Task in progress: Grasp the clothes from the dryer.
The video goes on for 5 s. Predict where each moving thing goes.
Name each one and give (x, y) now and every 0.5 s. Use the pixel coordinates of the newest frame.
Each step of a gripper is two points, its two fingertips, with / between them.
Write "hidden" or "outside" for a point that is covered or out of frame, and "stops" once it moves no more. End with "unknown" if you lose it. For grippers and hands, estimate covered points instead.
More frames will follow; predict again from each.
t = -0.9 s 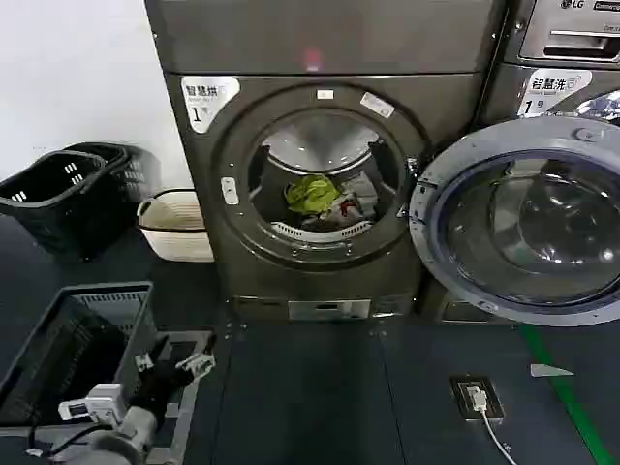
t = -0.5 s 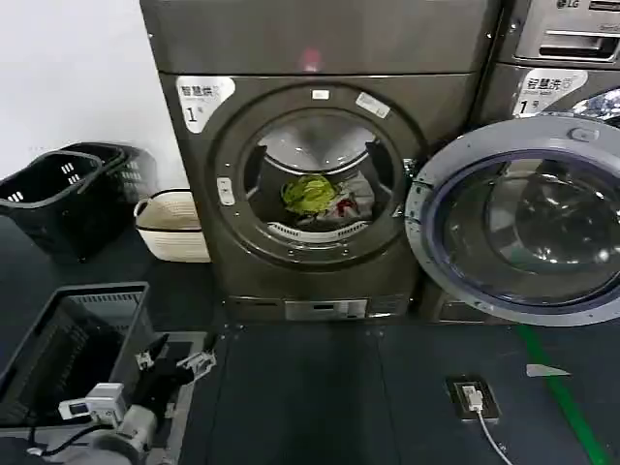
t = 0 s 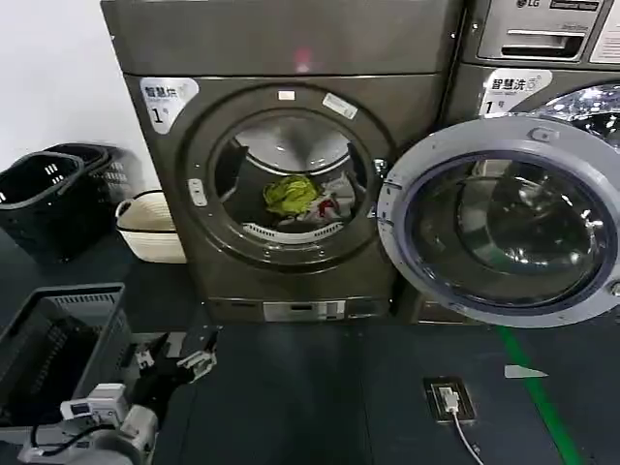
light gray garment with red print: (325, 204) (312, 204) (300, 204) (293, 205) (288, 216) (282, 226) (282, 237) (282, 249) (280, 257) (278, 266) (277, 269)
left gripper: (170, 332)/(217, 331) (167, 331)/(215, 331) (172, 327)/(220, 328) (176, 320)/(224, 323) (176, 316)/(224, 319) (165, 311)/(214, 312) (165, 310)/(215, 310) (165, 308)/(215, 309) (169, 295)/(218, 296) (174, 281)/(221, 283) (188, 260)/(232, 262)

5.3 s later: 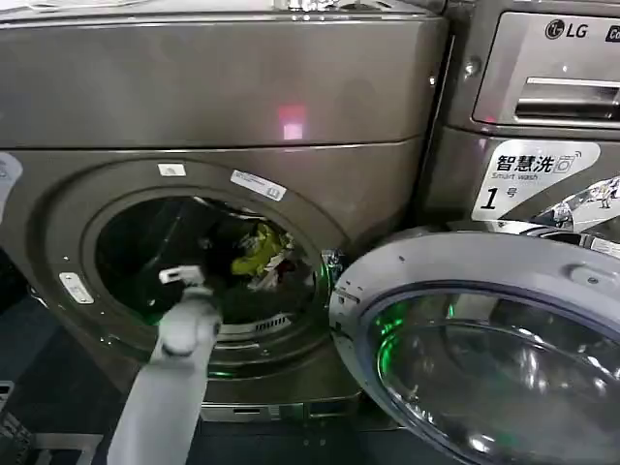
light gray garment with red print: (277, 269) (277, 269) (277, 269) (278, 270) (280, 271) (282, 272) (283, 273) (284, 273) (284, 270) (283, 265) (276, 256)
left gripper: (201, 244)/(241, 246) (217, 229)/(253, 232) (227, 222)/(258, 233) (244, 237)/(263, 258) (255, 255)/(262, 281) (258, 269)/(253, 292) (260, 274)/(257, 288) (262, 278)/(260, 285) (271, 265)/(269, 271) (265, 245)/(266, 249) (255, 222)/(259, 224)

